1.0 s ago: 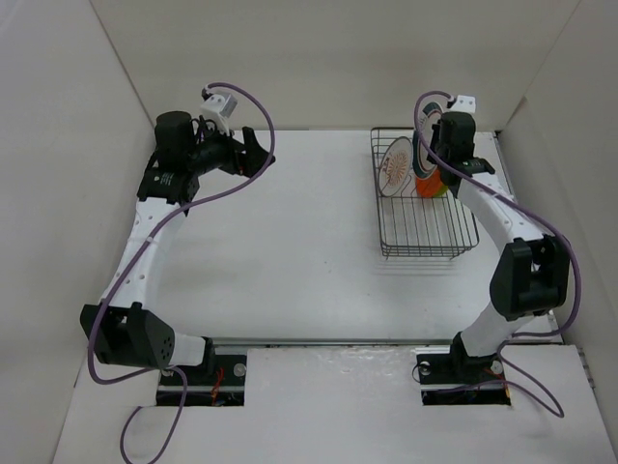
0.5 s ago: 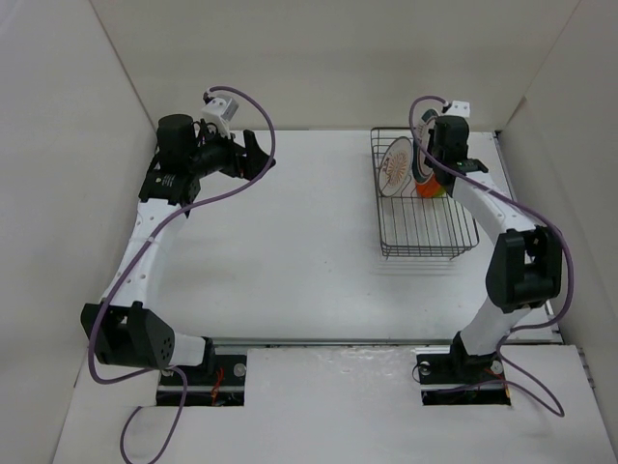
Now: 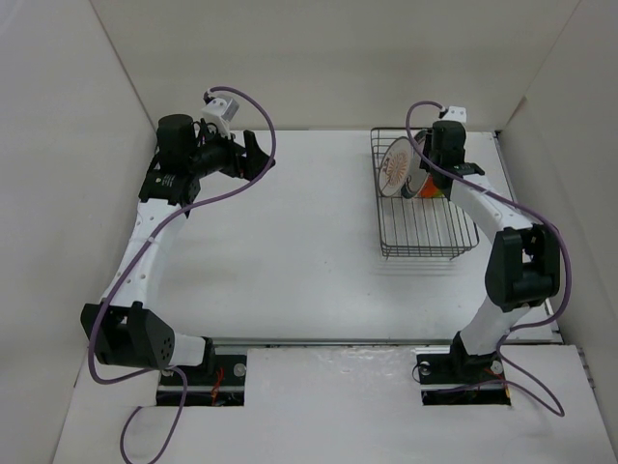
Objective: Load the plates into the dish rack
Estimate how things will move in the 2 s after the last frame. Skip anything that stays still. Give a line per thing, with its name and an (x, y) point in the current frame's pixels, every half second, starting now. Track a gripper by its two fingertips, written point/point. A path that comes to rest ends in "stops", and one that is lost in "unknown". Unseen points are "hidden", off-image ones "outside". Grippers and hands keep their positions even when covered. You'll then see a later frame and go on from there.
robot's left gripper: (246, 149)/(274, 160) (245, 148)/(273, 159) (208, 128)/(245, 134) (139, 132)/(185, 131) (127, 156)/(176, 154)
robot's right gripper: (430, 157)/(441, 158) (430, 150)/(455, 154) (455, 127)/(496, 135) (477, 163)/(522, 172) (481, 174)/(526, 183)

